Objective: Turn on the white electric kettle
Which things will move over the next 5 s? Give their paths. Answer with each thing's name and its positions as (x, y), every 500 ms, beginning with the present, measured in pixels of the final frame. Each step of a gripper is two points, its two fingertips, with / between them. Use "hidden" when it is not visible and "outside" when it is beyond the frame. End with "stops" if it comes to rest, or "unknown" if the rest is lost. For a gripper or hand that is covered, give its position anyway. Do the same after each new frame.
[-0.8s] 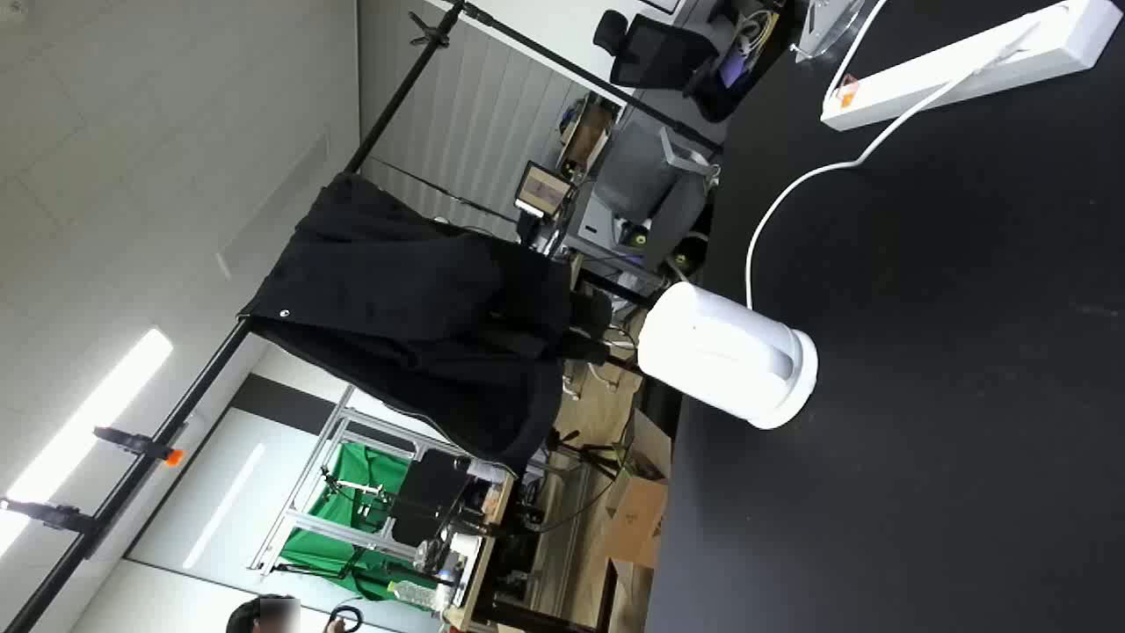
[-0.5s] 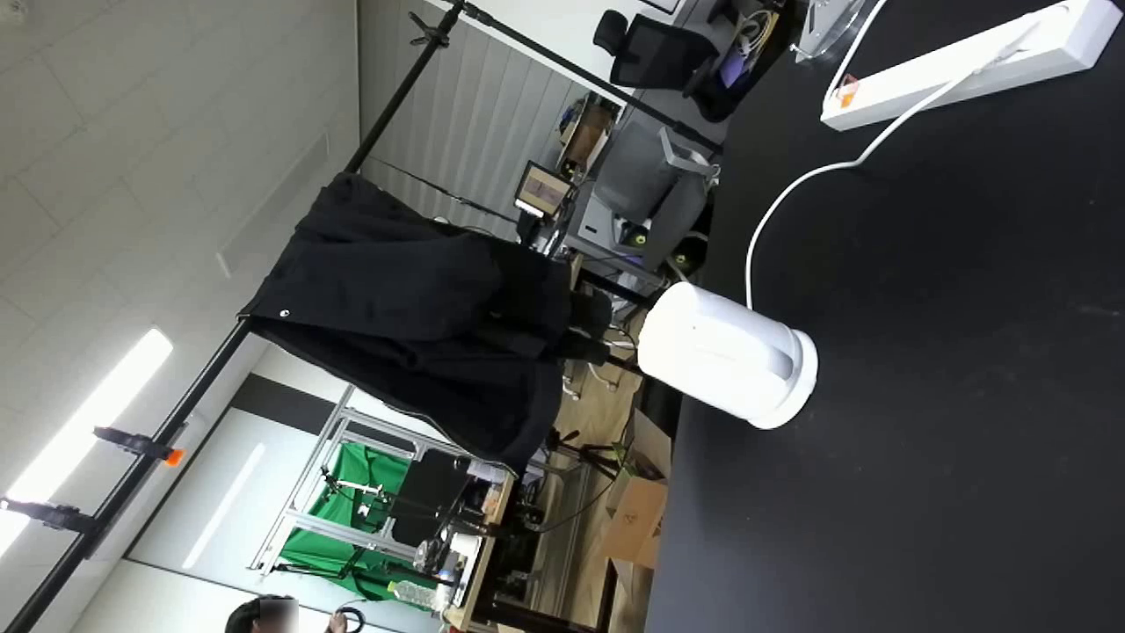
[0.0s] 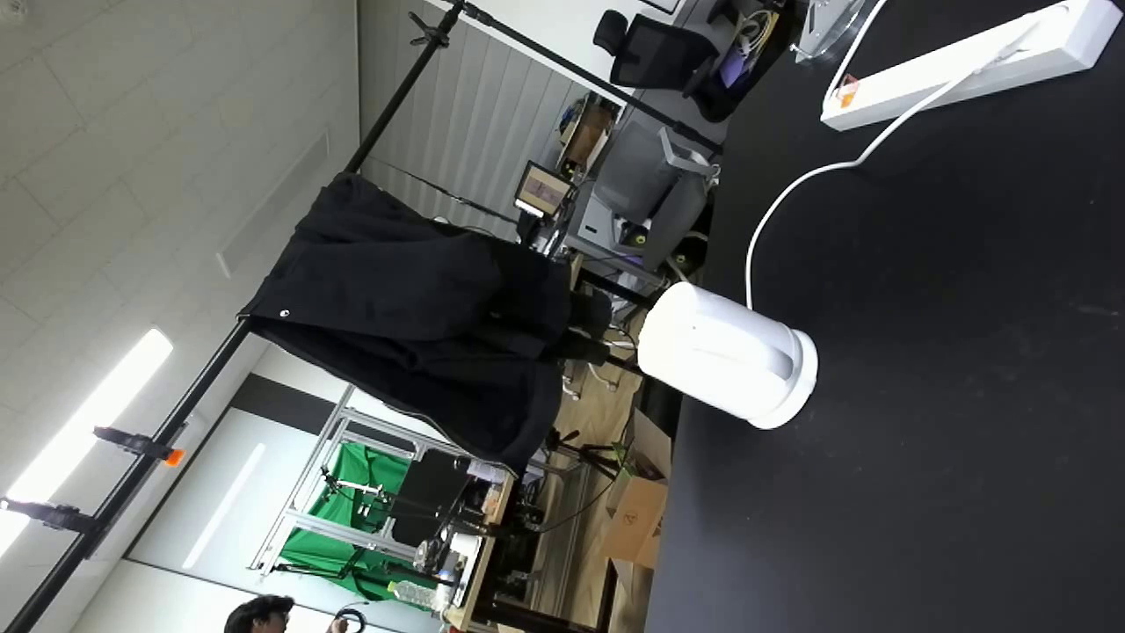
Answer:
black robot gripper: outside outside outside outside (620, 23)/(627, 16) (623, 68)/(628, 58) (614, 90)/(620, 79) (618, 122)/(624, 112) (621, 164)/(628, 154) (634, 219)/(640, 208) (654, 251)/(659, 240)

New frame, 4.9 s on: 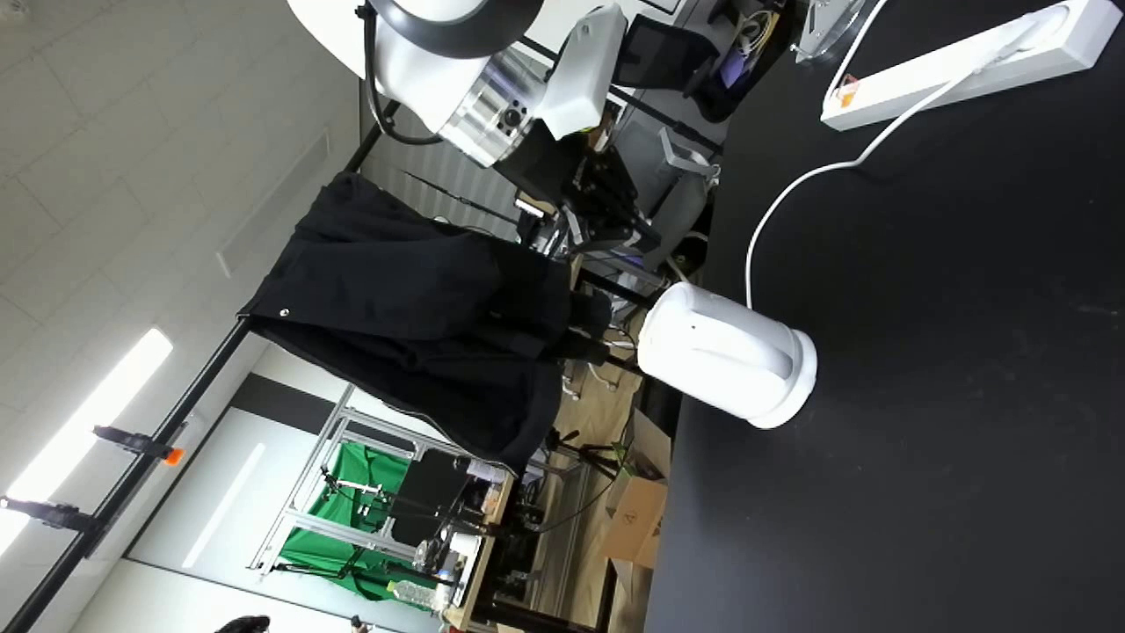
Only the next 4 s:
black robot gripper: (652, 248)/(657, 237) (659, 258)/(665, 248) (667, 268)/(672, 259) (673, 281)/(678, 272) (681, 316)/(686, 307) (686, 332)/(691, 323) (689, 336)/(694, 327) (685, 339)/(690, 330) (652, 320)/(657, 311)

